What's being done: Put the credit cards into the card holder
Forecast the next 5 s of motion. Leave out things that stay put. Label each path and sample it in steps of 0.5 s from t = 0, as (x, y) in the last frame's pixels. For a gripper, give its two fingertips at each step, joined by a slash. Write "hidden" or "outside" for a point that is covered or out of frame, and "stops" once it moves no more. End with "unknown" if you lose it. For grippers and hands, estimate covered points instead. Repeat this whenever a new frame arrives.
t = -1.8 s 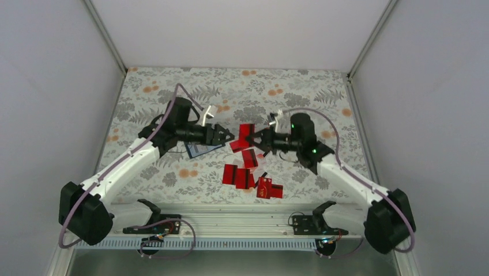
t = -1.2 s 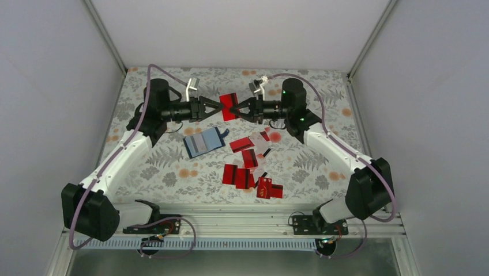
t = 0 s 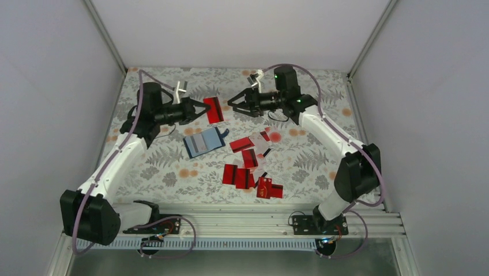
red card with black stripe: (214, 110) (197, 128) (197, 147) (198, 146) stops
robot's left gripper: (210, 107)/(210, 107) (193, 124)/(193, 124) (196, 143)/(196, 143) stops
robot's right gripper: (229, 103)/(234, 108) (227, 111)/(234, 116) (216, 119)/(223, 122) (213, 121)/(219, 123) (213, 127)/(219, 129) (214, 134)/(219, 137) stops

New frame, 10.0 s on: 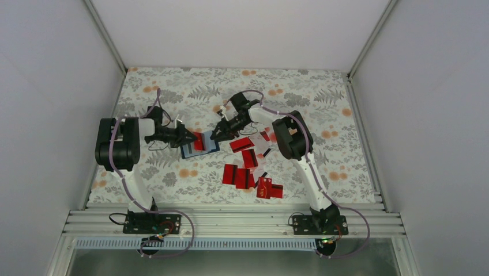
blue card holder: (200, 144) (201, 144) (205, 144) (206, 144) (205, 144) (203, 145) (201, 147) (199, 148) (199, 148) (197, 150) (194, 153)
robot's left gripper: (197, 138)/(197, 138) (199, 140)/(199, 140) (201, 141)/(201, 141) (203, 140)/(203, 140) (204, 140)/(204, 140) (207, 139)/(207, 139) (203, 144)/(209, 140) (201, 144)/(211, 138) (202, 145)/(213, 138) (201, 145)/(218, 134) (195, 149)/(215, 139)
robot's right gripper: (212, 140)/(215, 142) (212, 139)/(216, 141) (217, 139)/(223, 140) (223, 145)/(226, 145) (223, 146)/(225, 146) (222, 146)/(224, 147) (221, 148)/(222, 148) (219, 148)/(220, 148) (217, 148)/(219, 148) (218, 148)/(219, 148) (221, 145)/(222, 145)

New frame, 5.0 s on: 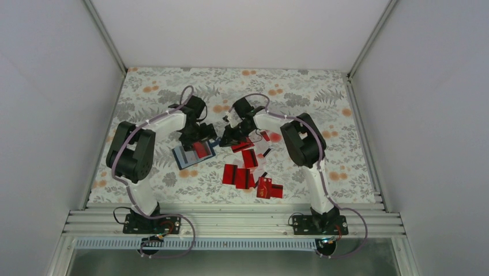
red card with black stripe: (201, 149) (202, 149) (202, 149) (202, 150) (204, 150) (206, 148) (210, 145) (210, 145) (199, 147) stops
blue card holder: (194, 153) (194, 153) (195, 153) (195, 153) (196, 153) (199, 150) (203, 147) stops
robot's left gripper: (195, 149)/(215, 139) (188, 140)/(205, 134) (191, 152)/(195, 151) (195, 155)/(197, 155) (199, 152)/(199, 152) (201, 150)/(202, 150) (209, 145)/(209, 145) (203, 141)/(203, 141) (188, 140)/(189, 140) (182, 145)/(183, 145) (189, 144)/(196, 143)
robot's right gripper: (221, 145)/(222, 145) (216, 136)/(219, 136) (207, 143)/(212, 145) (208, 148)/(214, 150) (207, 147)/(212, 149) (209, 149)/(212, 150) (212, 148)/(215, 149) (210, 145)/(214, 146) (201, 140)/(205, 140) (193, 147)/(197, 148) (206, 135)/(211, 136)

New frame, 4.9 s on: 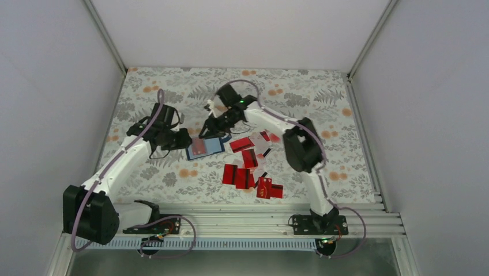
red card with gold lettering: (264, 188) (264, 188) (264, 188) (264, 191) (265, 195) (263, 198) stops
robot's left gripper: (185, 142)/(191, 141) (228, 162)/(234, 164) (262, 172)/(267, 175) (263, 175)/(269, 178) (266, 183)/(271, 186) (265, 185)/(270, 188) (257, 183)/(265, 186) (245, 190)/(251, 192) (249, 196)/(252, 197) (255, 201)/(257, 202) (257, 204)/(259, 204)
robot's right gripper: (200, 136)/(205, 137) (247, 158)/(257, 161) (266, 180)/(281, 186) (267, 197)/(281, 207) (264, 197)/(276, 209) (263, 197)/(270, 204) (261, 192)/(269, 199) (258, 197)/(267, 204) (258, 204)/(268, 211) (257, 202)/(266, 209) (260, 198)/(265, 202)

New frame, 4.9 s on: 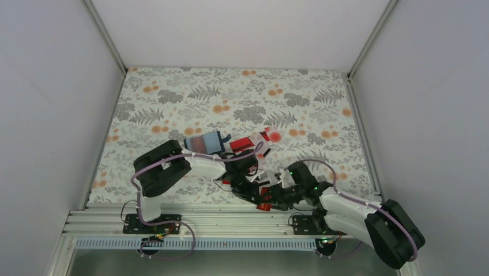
red card with gold lettering: (264, 200) (261, 194) (251, 158) (241, 131) (233, 109) (232, 108) (231, 108) (225, 113) (210, 130) (200, 143) (199, 150)
robot's left gripper: (257, 204)/(259, 204) (255, 200)/(256, 200) (238, 158)/(243, 159) (214, 125)/(221, 123) (219, 107)/(222, 106) (222, 106)/(224, 105) (225, 106)/(226, 105) (227, 109)/(228, 109) (208, 133)/(209, 132) (197, 144)/(197, 144) (197, 150)/(198, 150)
robot's right gripper: (259, 200)/(265, 204) (261, 191)/(262, 191) (253, 156)/(254, 157) (242, 120)/(243, 121) (235, 106)/(235, 107) (234, 105)/(234, 106) (231, 105)/(231, 106) (229, 105)/(230, 110) (225, 111)/(232, 116) (212, 127)/(219, 130) (210, 133)/(216, 135)

